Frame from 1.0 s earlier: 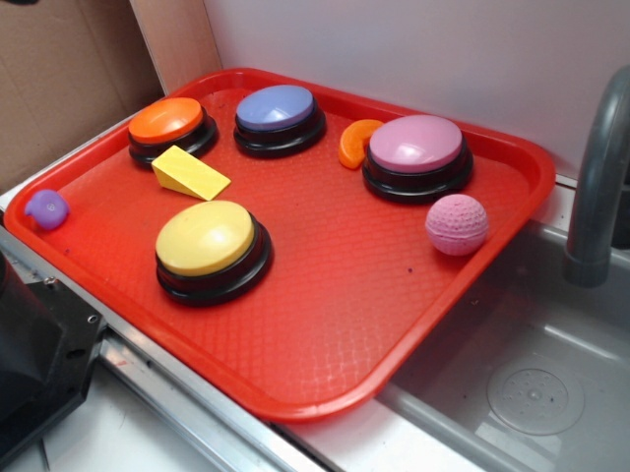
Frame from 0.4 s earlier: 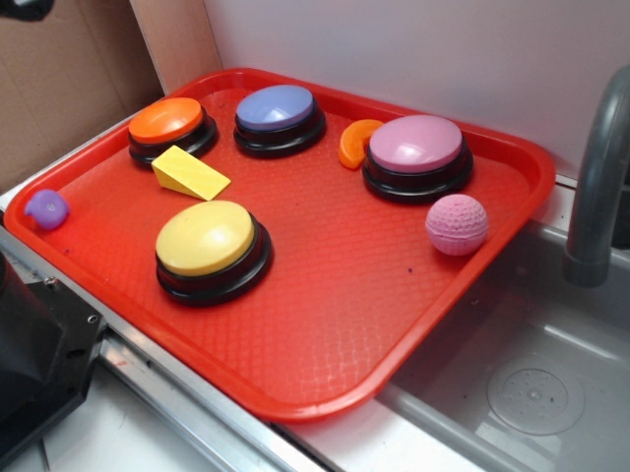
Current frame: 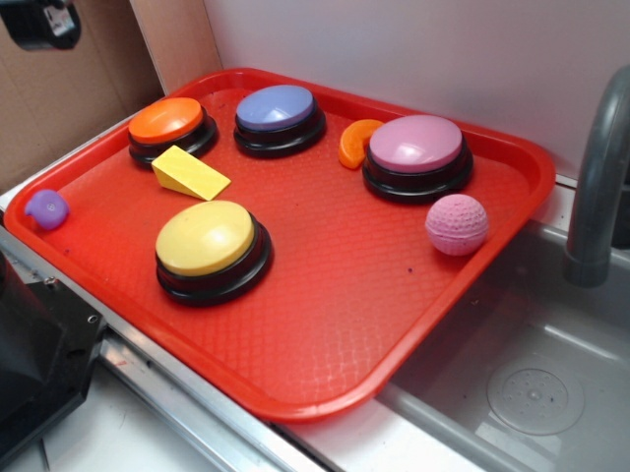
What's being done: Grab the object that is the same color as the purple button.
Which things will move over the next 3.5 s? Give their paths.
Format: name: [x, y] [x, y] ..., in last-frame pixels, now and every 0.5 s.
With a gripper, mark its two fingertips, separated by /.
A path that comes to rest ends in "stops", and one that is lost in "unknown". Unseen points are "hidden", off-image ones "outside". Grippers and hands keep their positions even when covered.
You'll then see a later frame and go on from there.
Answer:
small purple toy: [47, 209] [47, 209] [47, 209] [47, 209] [46, 209] [44, 208] [48, 196] [75, 154]
robot's right gripper: outside/[54, 47] outside/[69, 110] [2, 154]/[75, 148] [4, 186]/[75, 182] [8, 207]/[78, 205] [26, 207]/[69, 207] [32, 197]/[74, 194] [71, 149]/[114, 145]

